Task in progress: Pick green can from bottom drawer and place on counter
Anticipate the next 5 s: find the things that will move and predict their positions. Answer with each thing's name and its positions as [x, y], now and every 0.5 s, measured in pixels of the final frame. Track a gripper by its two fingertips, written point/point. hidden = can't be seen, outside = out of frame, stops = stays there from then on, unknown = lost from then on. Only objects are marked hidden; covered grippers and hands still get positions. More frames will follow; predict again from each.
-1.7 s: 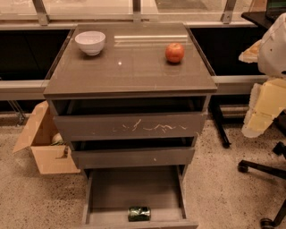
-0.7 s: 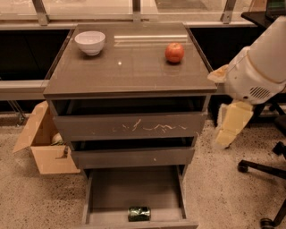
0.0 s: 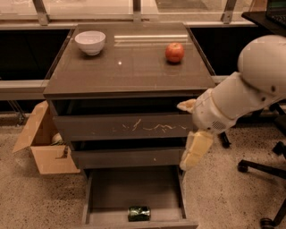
robot gripper: [177, 106]/[183, 169] [173, 118]/[178, 177] [165, 130]/[171, 187] [155, 144]/[164, 199] [143, 161]/[157, 213] [138, 177]/[151, 223] [136, 181]/[149, 227] [137, 181]/[149, 226] [142, 181]/[154, 222] [142, 180]/[153, 220] [141, 180]/[150, 218]

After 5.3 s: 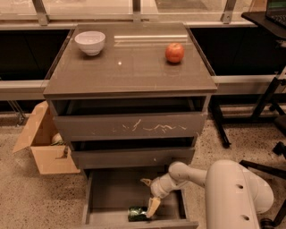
green can: [139, 214] [139, 214] [139, 214] [139, 214] [139, 214] [139, 213] [138, 205] [141, 201] [145, 197] [147, 196] [147, 192]
robot gripper: [141, 180]/[148, 217] [140, 180]/[146, 217] [137, 180]/[143, 218] [134, 182]/[139, 218] [130, 185]/[136, 221] [130, 195]/[135, 219] [130, 196]/[132, 212] [133, 193]/[136, 209] [137, 189]/[141, 205] [140, 189]/[145, 206] [139, 184]/[144, 202]

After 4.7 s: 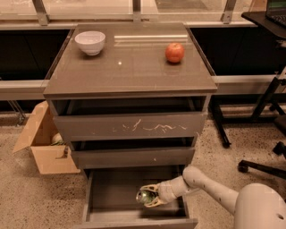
green can: [147, 196] [146, 190] [144, 188] [143, 190] [141, 191] [139, 189] [139, 186] [140, 180] [138, 163] [136, 144] [136, 137]
robot gripper: [140, 189]/[145, 206] [139, 181]/[143, 200] [136, 180]/[142, 199] [134, 181]/[140, 200] [131, 182]/[139, 202] [128, 180]/[138, 200] [126, 177]/[139, 198] [126, 171]/[140, 192] [122, 155]/[139, 175] [118, 136]/[138, 156] [117, 129]/[137, 149]

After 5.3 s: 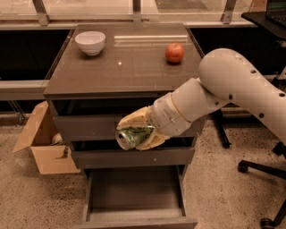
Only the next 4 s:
green can: [135, 136] [130, 111] [125, 87] [121, 69] [120, 65] [121, 60] [123, 59] [127, 60] [130, 64]
robot gripper: [117, 128]/[137, 148] [112, 103]/[131, 124] [107, 77]/[125, 101] [103, 58]/[121, 83] [102, 54]/[118, 79] [104, 48]/[118, 71] [108, 45]/[118, 68] [113, 47]/[121, 68] [116, 51]/[123, 70]

